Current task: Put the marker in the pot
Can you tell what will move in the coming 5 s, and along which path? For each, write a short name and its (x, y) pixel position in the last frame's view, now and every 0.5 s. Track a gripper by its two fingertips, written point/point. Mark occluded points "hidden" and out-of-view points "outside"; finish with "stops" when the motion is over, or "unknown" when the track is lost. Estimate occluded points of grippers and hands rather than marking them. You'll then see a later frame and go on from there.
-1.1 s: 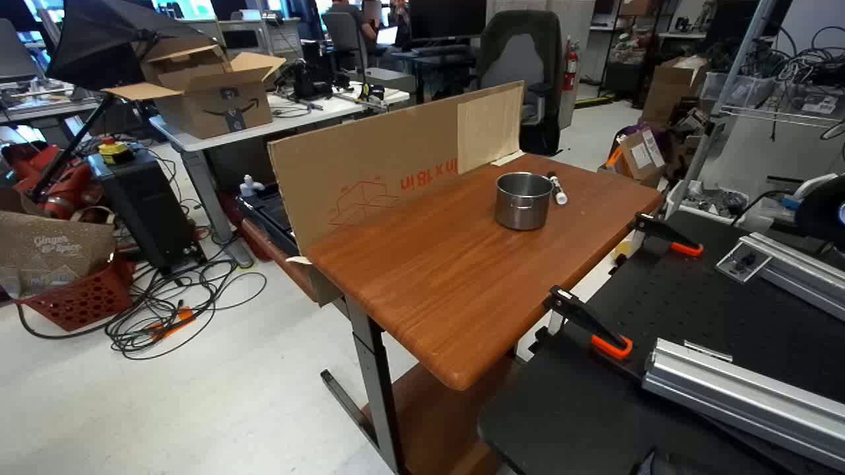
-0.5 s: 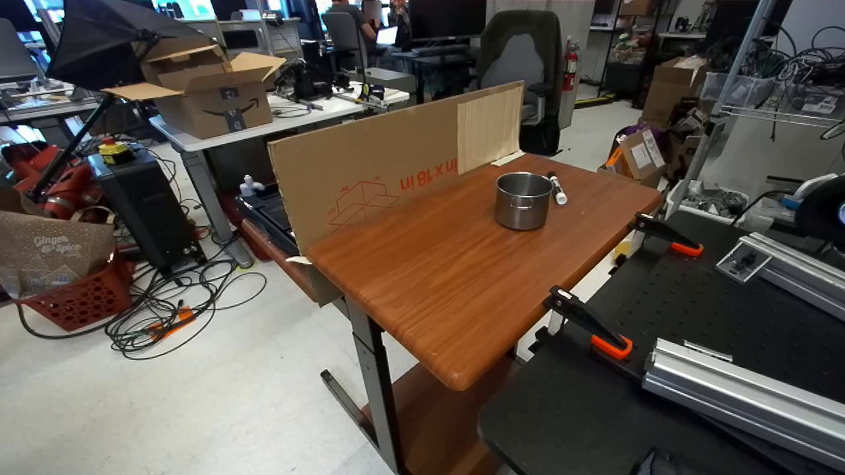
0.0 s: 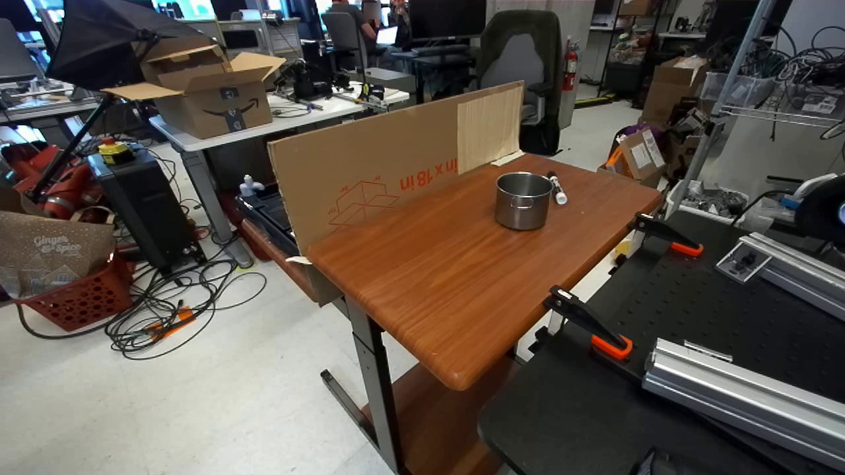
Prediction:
white marker with black cap: (557, 187) (557, 187) (557, 187) (557, 187) (557, 187) (557, 187) (557, 187) (557, 187) (556, 184) (552, 172) (546, 152)
gripper: outside (657, 45)/(621, 38) (642, 68)/(604, 64) (639, 84)/(597, 81) (630, 115)/(583, 115) (624, 144)/(577, 146) (605, 152)/(561, 153) (586, 165)/(543, 166) (564, 181)/(540, 181) (553, 178)/(544, 178) (550, 143)/(541, 143)

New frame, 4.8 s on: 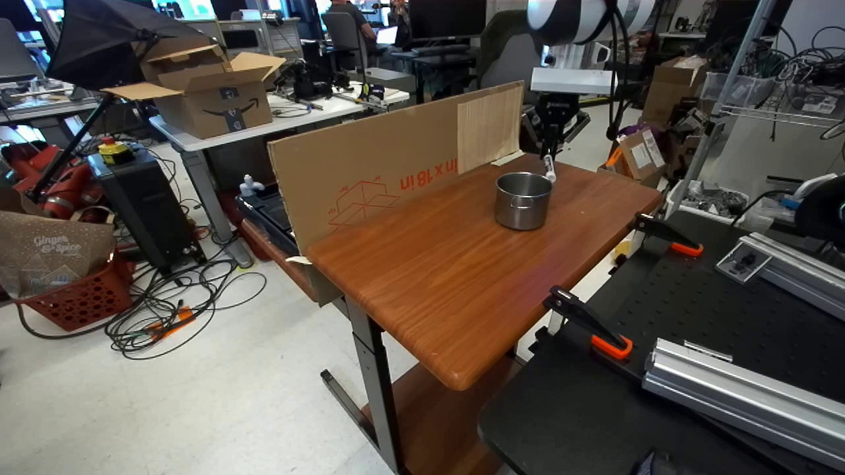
white marker with black cap: (549, 165) (542, 135) (527, 127) (515, 131) (503, 140) (501, 156) (509, 168) (515, 179) (518, 183) stops
gripper: (552, 160)/(543, 160) (542, 124)/(533, 125) (526, 110)/(517, 110) (513, 108)/(504, 109) (499, 119)/(489, 121) (493, 132)/(484, 133) (503, 149)/(494, 151) (507, 162)/(497, 164) (517, 169)/(489, 175) (522, 160)/(479, 169) (512, 139)/(468, 145)

